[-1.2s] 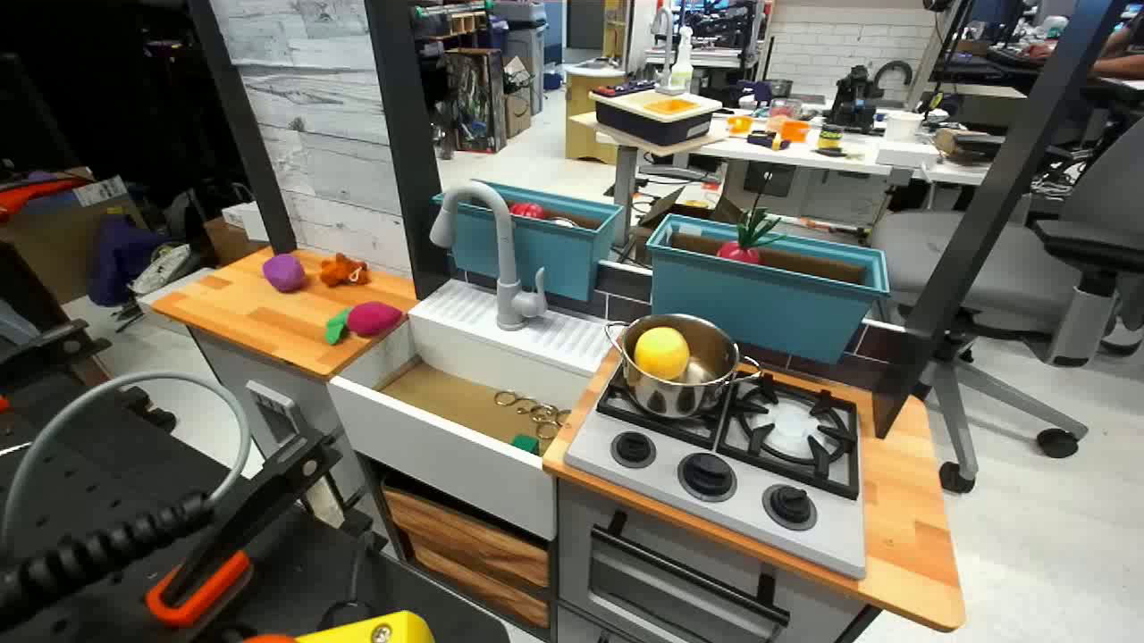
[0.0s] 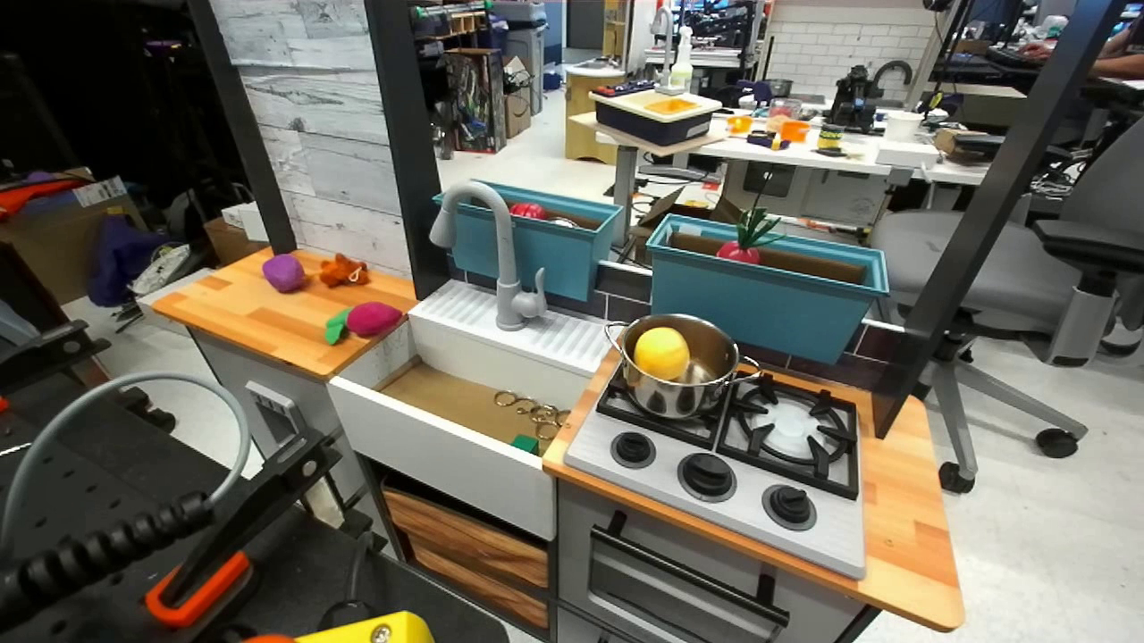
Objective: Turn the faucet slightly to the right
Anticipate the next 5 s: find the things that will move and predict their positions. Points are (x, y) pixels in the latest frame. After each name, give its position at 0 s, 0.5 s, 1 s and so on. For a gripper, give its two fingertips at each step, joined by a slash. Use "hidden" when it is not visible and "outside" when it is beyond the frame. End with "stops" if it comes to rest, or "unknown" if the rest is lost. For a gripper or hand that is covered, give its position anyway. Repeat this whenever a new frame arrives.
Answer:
gripper: outside (427, 60)/(349, 71) (442, 165)/(387, 165) (471, 214)/(425, 212) (463, 235)/(420, 232) (461, 237)/(438, 237) (459, 239)/(437, 238) (445, 286)/(419, 283) (487, 314)/(454, 308) (435, 279)/(389, 269) (424, 267)/(361, 250)

